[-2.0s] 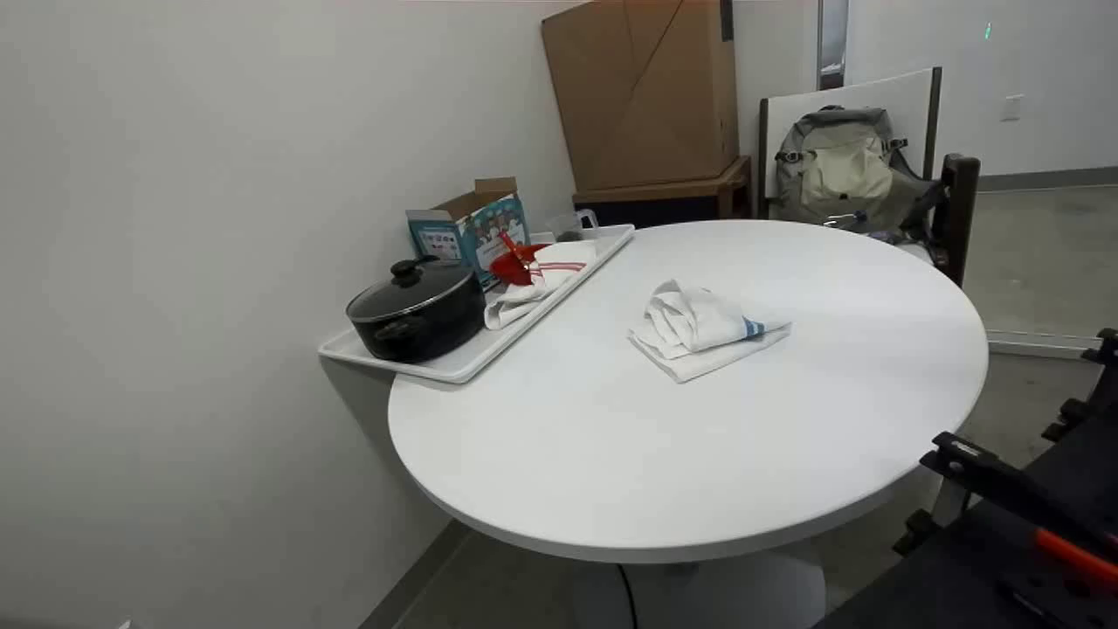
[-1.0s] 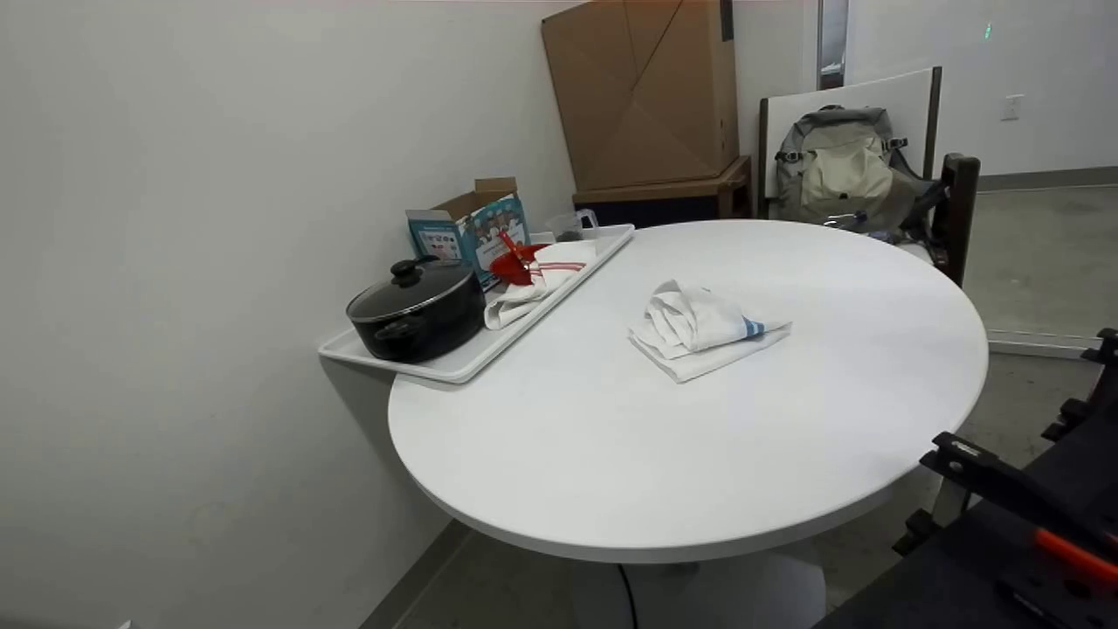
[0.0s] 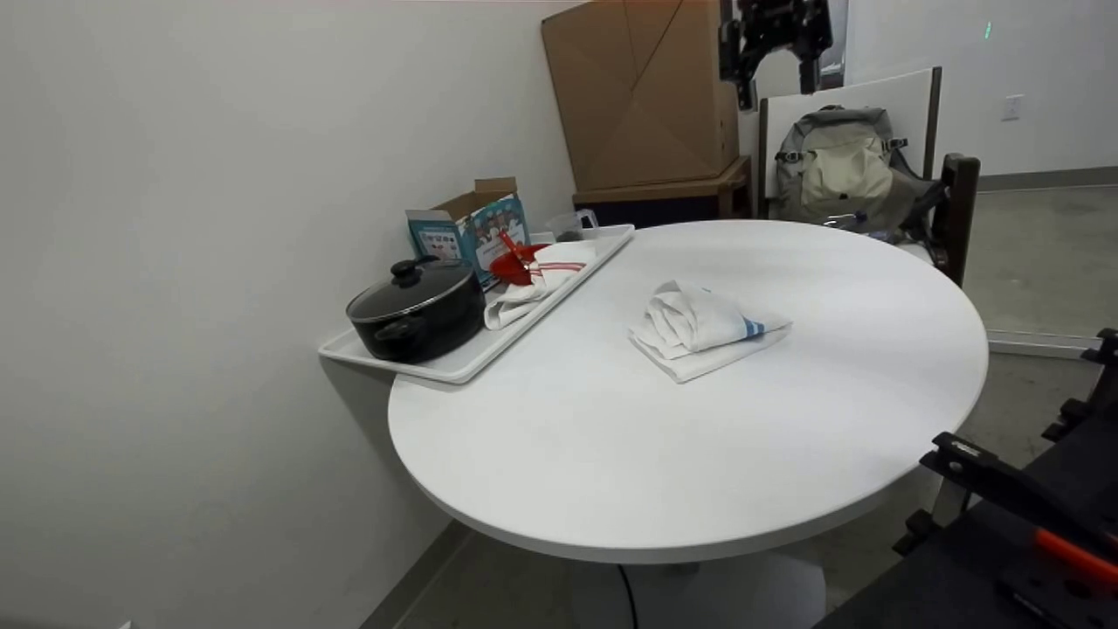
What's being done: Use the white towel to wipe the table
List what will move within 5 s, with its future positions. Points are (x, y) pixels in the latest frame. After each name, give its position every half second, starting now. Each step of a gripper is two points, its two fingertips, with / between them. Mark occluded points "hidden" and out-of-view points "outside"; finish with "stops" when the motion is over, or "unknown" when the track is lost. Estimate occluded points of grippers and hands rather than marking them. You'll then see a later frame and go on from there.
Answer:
white towel with blue stripe: (706, 330) (706, 330) (706, 330) (706, 332) (704, 335) (703, 337) (712, 352) (723, 369) (709, 392) (683, 416) (677, 415)
gripper: (809, 94)/(755, 115) (756, 203)/(712, 223) (740, 260)/(700, 284) (752, 292)/(719, 320) (739, 311)/(722, 329) (733, 317)/(721, 333) (737, 329)/(735, 334) (742, 343)/(742, 349) (730, 360)/(731, 366) (701, 379)/(701, 385) (700, 377)/(700, 384)

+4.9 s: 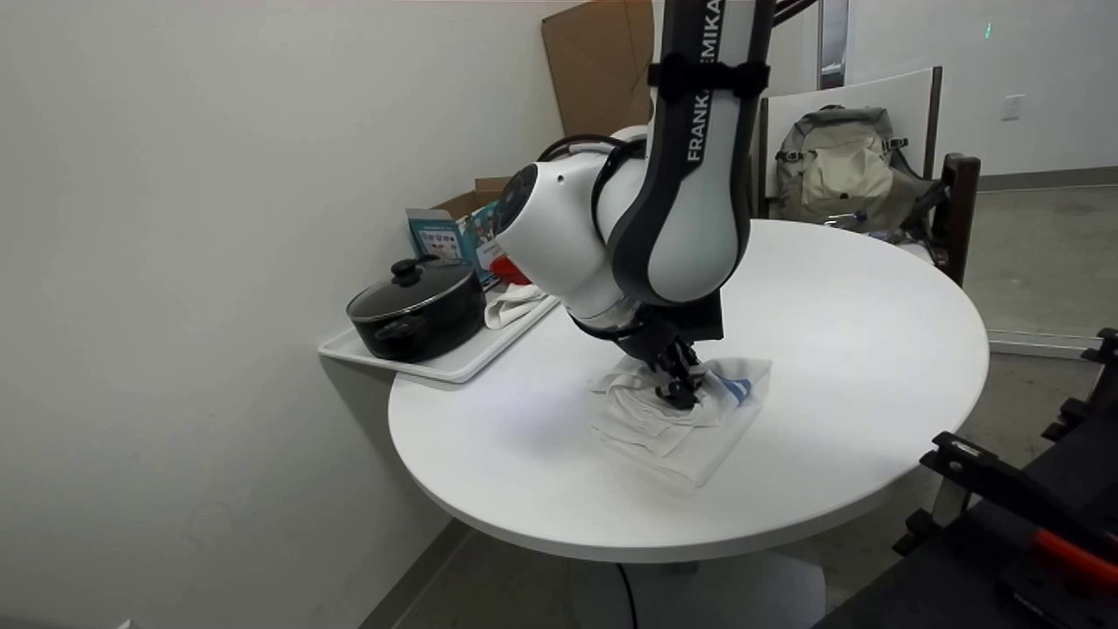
white towel with blue stripe: (680, 416) (663, 413) (620, 414) (566, 426) (527, 448) (529, 450) (569, 418) (643, 350) (694, 308) (746, 267) (763, 269)
gripper: (700, 377)/(700, 384) (682, 375)/(683, 381) (639, 379)/(639, 385) (582, 391)/(582, 398) (548, 409)/(548, 416) (547, 412)/(547, 419) (586, 385)/(586, 392) (664, 323)/(663, 328) (714, 282)/(712, 287) (767, 240)/(764, 245) (787, 254)/(784, 258)

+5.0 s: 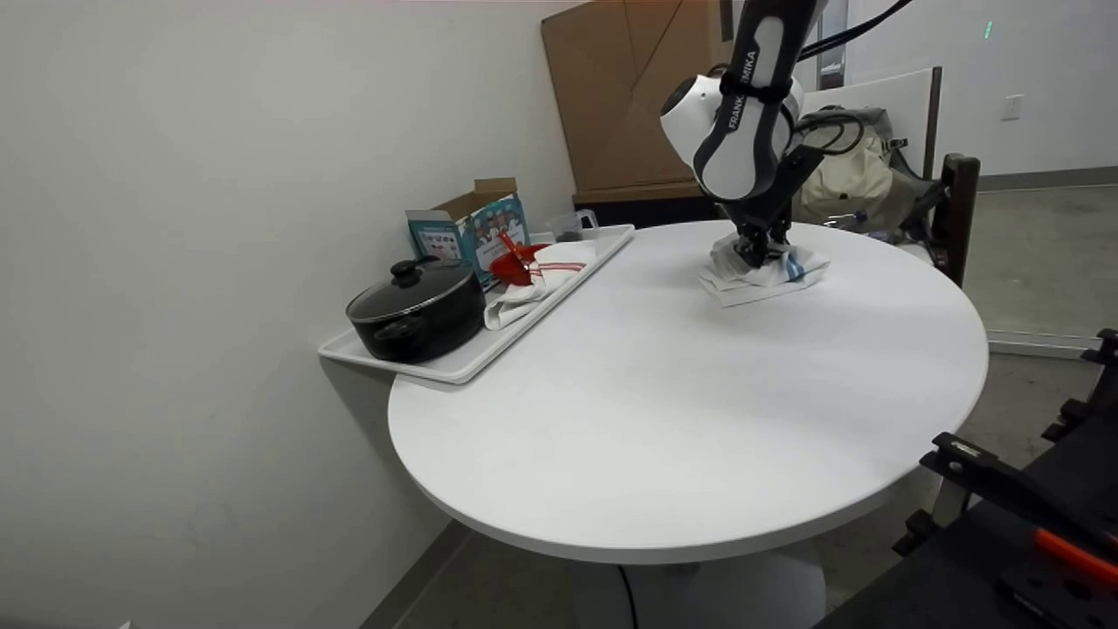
white towel with blue stripe: (763, 269) (731, 296) (667, 337) (624, 387) (611, 411) (624, 406) (656, 355) (697, 307) (712, 296) (710, 308) (699, 347)
gripper: (787, 254)/(784, 258) (758, 283)/(755, 288) (690, 316)/(688, 321) (633, 356)/(633, 362) (623, 367)/(623, 374) (637, 365)/(637, 371) (668, 318)/(668, 324) (713, 265)/(712, 270) (726, 255)/(724, 260) (720, 268)/(718, 273) (716, 311)/(715, 317)

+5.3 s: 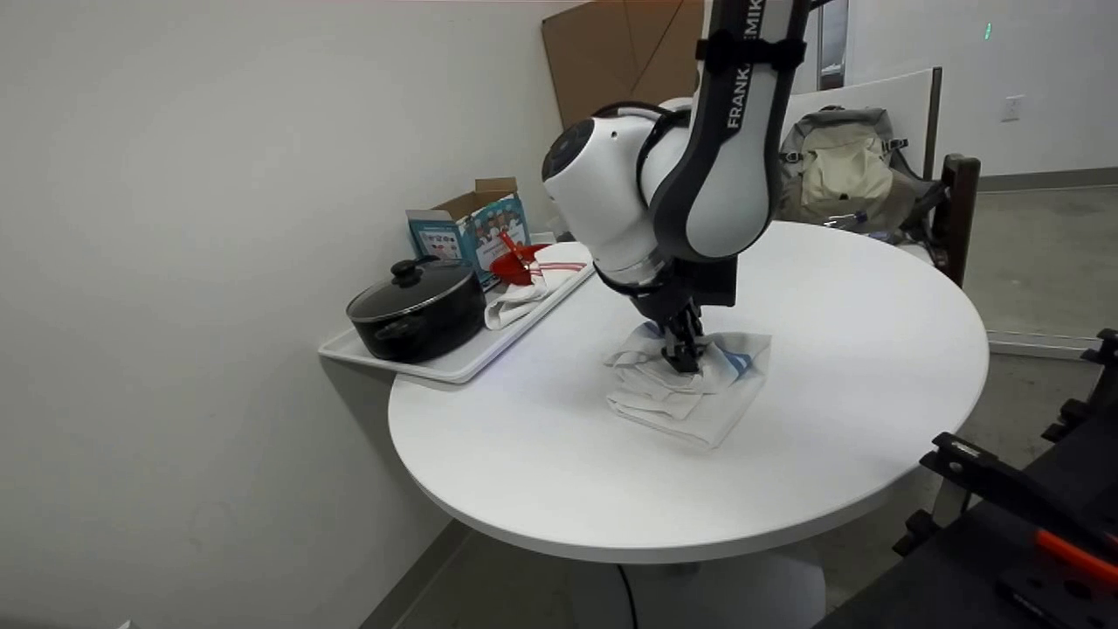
white towel with blue stripe: (688, 381) (670, 403) (659, 417) (697, 371) (736, 325) (777, 285) (816, 268) (814, 288) (753, 326) (672, 372) (628, 410)
gripper: (701, 349)/(700, 355) (669, 386)/(669, 392) (665, 377)/(666, 384) (701, 322)/(699, 328) (752, 294)/(749, 299) (802, 265)/(798, 269) (847, 243)/(842, 247) (857, 280)/(852, 284) (785, 307)/(782, 312) (680, 343)/(679, 348) (639, 379)/(639, 385)

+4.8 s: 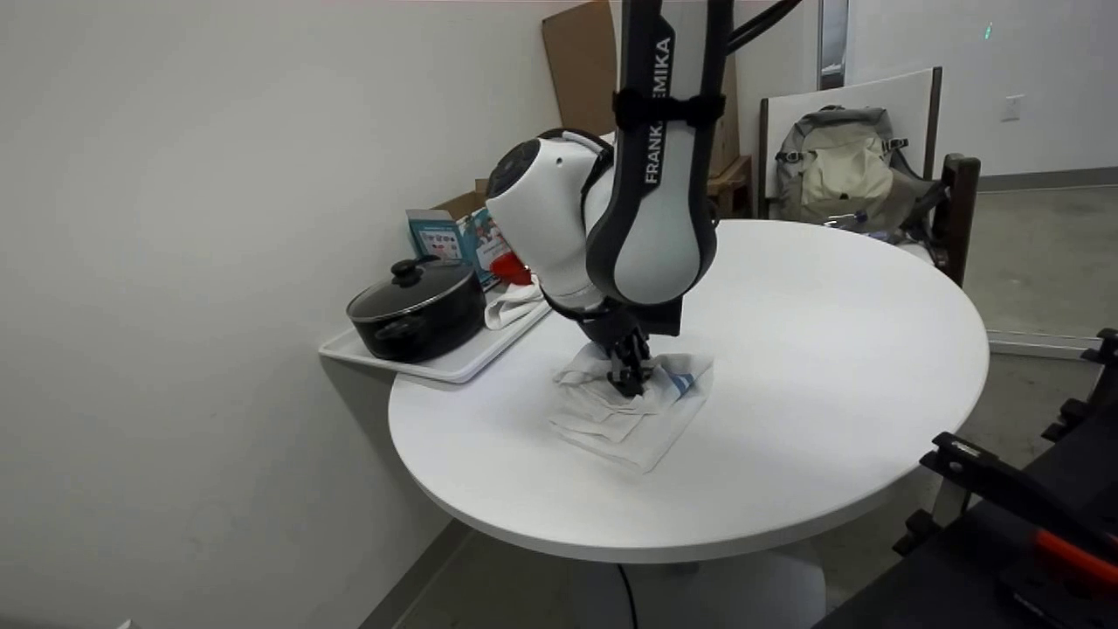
white towel with blue stripe: (631, 404) (628, 419) (693, 411) (778, 375) (784, 335) (790, 296) (812, 270) (849, 263) (845, 278) (797, 317) (730, 364)
gripper: (649, 372)/(648, 378) (638, 385)/(639, 391) (710, 375)/(712, 381) (793, 344)/(794, 350) (806, 306)/(805, 311) (795, 256)/(793, 260) (831, 245)/(828, 250) (884, 235)/(879, 239) (888, 257)/(884, 261) (826, 298)/(823, 302) (751, 330)/(749, 335)

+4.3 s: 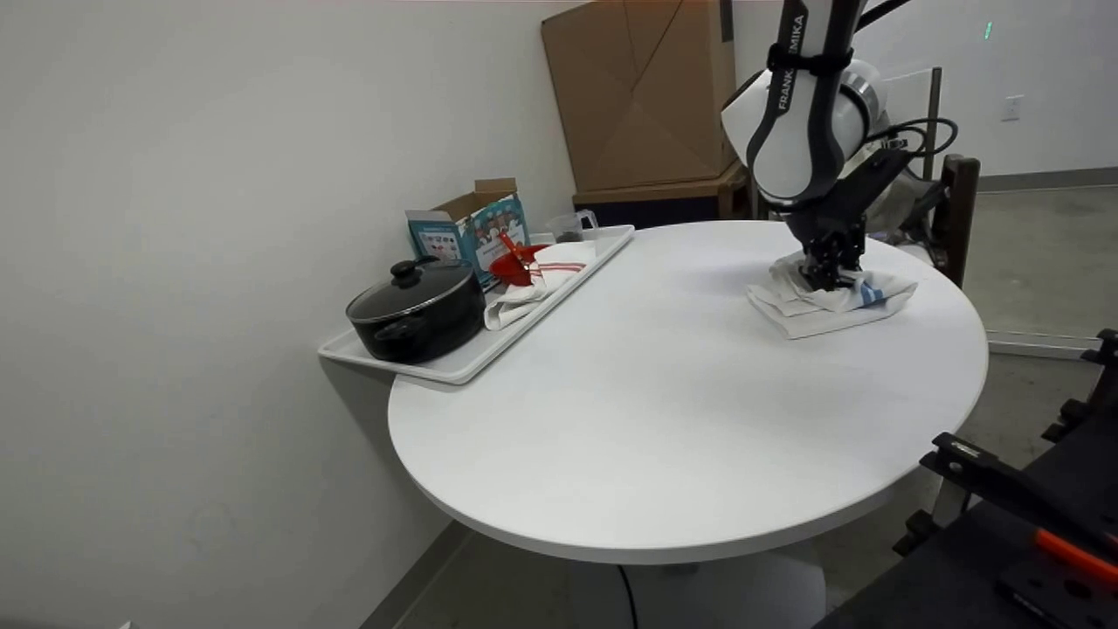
white towel with blue stripe: (828, 295) (761, 342) (694, 388) (651, 423) (677, 419) (767, 378) (856, 337) (813, 284) (773, 284) (738, 299) (718, 308)
gripper: (861, 284)/(857, 288) (790, 316)/(788, 321) (701, 353)/(701, 359) (648, 390)/(649, 397) (686, 386)/(688, 392) (805, 351)/(807, 357) (880, 312)/(880, 317) (831, 249)/(830, 254) (748, 251)/(747, 256) (716, 265)/(701, 292) (706, 231)/(672, 268)

